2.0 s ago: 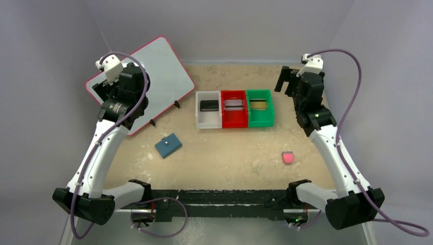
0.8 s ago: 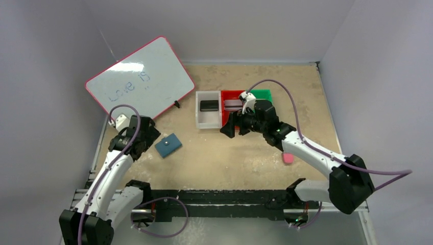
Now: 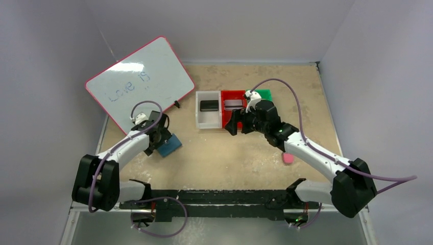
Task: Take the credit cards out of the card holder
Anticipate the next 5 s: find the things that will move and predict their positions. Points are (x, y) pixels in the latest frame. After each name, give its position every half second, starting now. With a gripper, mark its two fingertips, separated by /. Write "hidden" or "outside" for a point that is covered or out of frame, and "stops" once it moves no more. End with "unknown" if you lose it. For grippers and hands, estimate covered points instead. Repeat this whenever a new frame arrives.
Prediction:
blue card holder: (168, 146) (172, 147) (186, 153) (200, 156) (201, 156) (202, 162) (206, 179) (206, 180) (210, 174) (212, 169) (212, 169)
robot's left gripper: (152, 150)/(164, 139) (157, 145)/(167, 137) (177, 146)/(186, 142) (187, 142)/(198, 139) (162, 147)/(174, 139) (162, 150)/(173, 142) (171, 153)/(182, 147) (162, 152)/(172, 144) (161, 153)/(171, 145) (179, 151)/(189, 146) (192, 156)/(202, 153)
robot's right gripper: (225, 125)/(240, 120) (226, 124)/(242, 120) (228, 124)/(245, 120) (224, 128)/(236, 124) (199, 144)/(209, 138) (199, 150)/(203, 147) (202, 172)/(209, 168) (199, 174)/(208, 165) (209, 162)/(217, 159) (215, 160)/(226, 160) (211, 168)/(220, 171)

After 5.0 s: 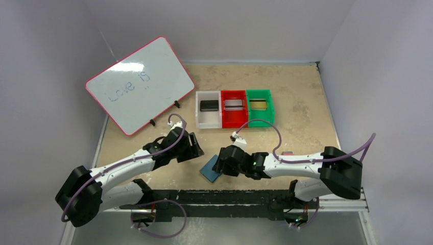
robot's left gripper: (193, 156)/(203, 153) (199, 162)/(207, 160) (203, 166)/(209, 164) (205, 168)/(210, 167) (204, 167)/(208, 166) (203, 166)/(207, 164) (204, 165)/(208, 164) stops
robot's right gripper: (211, 168)/(220, 170) (215, 155)/(222, 158) (217, 155)/(230, 159) (212, 162)/(220, 164) (214, 160)/(226, 160) (209, 159)/(220, 160) (210, 163)/(218, 163) (214, 162)/(220, 162) (218, 160)/(223, 161) (214, 155)/(226, 157) (210, 160)/(221, 161)

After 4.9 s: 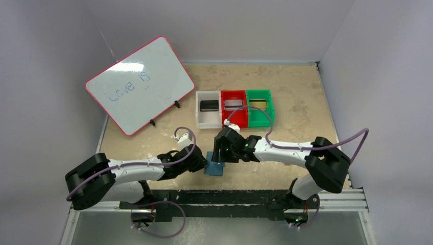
blue card holder: (214, 164) (214, 164) (213, 164) (213, 164) (213, 164) (212, 164) (214, 162) (217, 157) (218, 160) (197, 151) (209, 155)
silver credit card with black stripe: hidden hidden hidden hidden hidden hidden hidden hidden hidden (194, 152) (204, 155)
robot's left gripper: (206, 163)/(207, 162) (205, 163)/(206, 162) (205, 163)/(206, 162) (204, 163)/(205, 162) (204, 163)/(205, 162) (204, 163)/(205, 162) (204, 163)/(205, 162) (191, 158)/(202, 153) (173, 154)/(187, 145) (165, 150)/(176, 142) (194, 146)/(205, 143)
robot's right gripper: (210, 159)/(222, 159) (216, 163)/(226, 164) (224, 164)/(232, 165) (231, 156)/(237, 158) (213, 155)/(225, 156) (217, 161)/(226, 162) (222, 163)/(223, 163) (223, 154)/(223, 154) (216, 150)/(216, 150) (206, 142)/(206, 142) (232, 152)/(232, 152)

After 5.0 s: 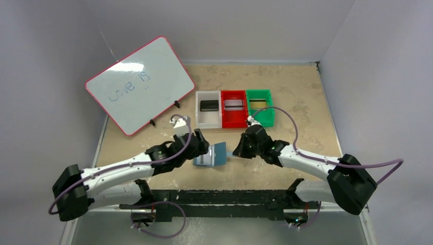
blue card holder: (210, 155) (215, 155) (220, 156) stops
silver credit card with black stripe: (204, 155) (209, 155) (214, 156) (215, 156) (214, 156) (215, 156) (216, 155) stops
robot's left gripper: (196, 146)/(207, 143) (219, 152)/(224, 151) (223, 156)/(226, 156) (226, 157)/(228, 157) (224, 156)/(226, 156) (216, 150)/(217, 149) (211, 155)/(212, 155) stops
robot's right gripper: (232, 152)/(232, 152) (235, 152)/(235, 152) (242, 152)/(242, 153) (236, 144)/(239, 145) (229, 150)/(230, 151) (228, 150)/(229, 150) (225, 150)/(227, 151) (221, 153)/(222, 154) stops

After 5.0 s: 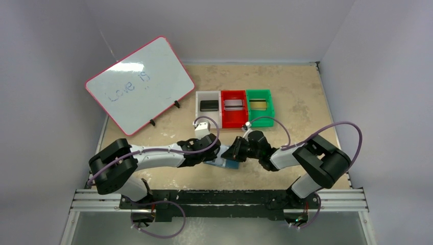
silver credit card with black stripe: (219, 154) (220, 154) (222, 154) (221, 154) (222, 154) (223, 154) (224, 154) (225, 154) (225, 154) (225, 153) (229, 147)
robot's left gripper: (213, 153)/(213, 153) (213, 153)/(213, 153) (206, 155)/(206, 155) (218, 144)/(219, 144) (217, 152)/(217, 152) (216, 153)/(216, 153) (213, 154)/(213, 154) (215, 155)/(215, 155) (216, 155)/(216, 155) (212, 156)/(212, 156) (209, 154)/(209, 154)
robot's right gripper: (220, 155)/(221, 156) (222, 156)/(222, 156) (226, 157)/(226, 157) (225, 155)/(225, 155) (225, 155)/(227, 155) (224, 152)/(225, 152) (227, 152)/(227, 152) (228, 151)/(230, 153) (226, 151)/(227, 152) (227, 152)/(227, 152) (231, 145)/(231, 145)

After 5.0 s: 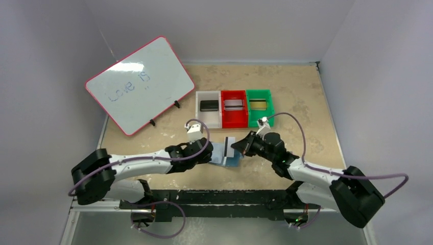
silver credit card with black stripe: (229, 147) (239, 127) (240, 107) hidden hidden hidden hidden hidden hidden (233, 106) (233, 106)
robot's left gripper: (209, 154)/(209, 153) (186, 143)/(196, 140) (156, 130)/(172, 123) (136, 130)/(153, 121) (133, 131)/(151, 121) (124, 133)/(142, 121) stops
robot's right gripper: (231, 145)/(231, 145) (243, 127)/(243, 127) (243, 108)/(243, 108) (236, 107)/(236, 107) (235, 100)/(235, 100) (233, 96)/(233, 96) (231, 97)/(231, 97) (231, 100)/(232, 96) (231, 102)/(233, 91) (231, 85)/(234, 84) (229, 108)/(229, 108)

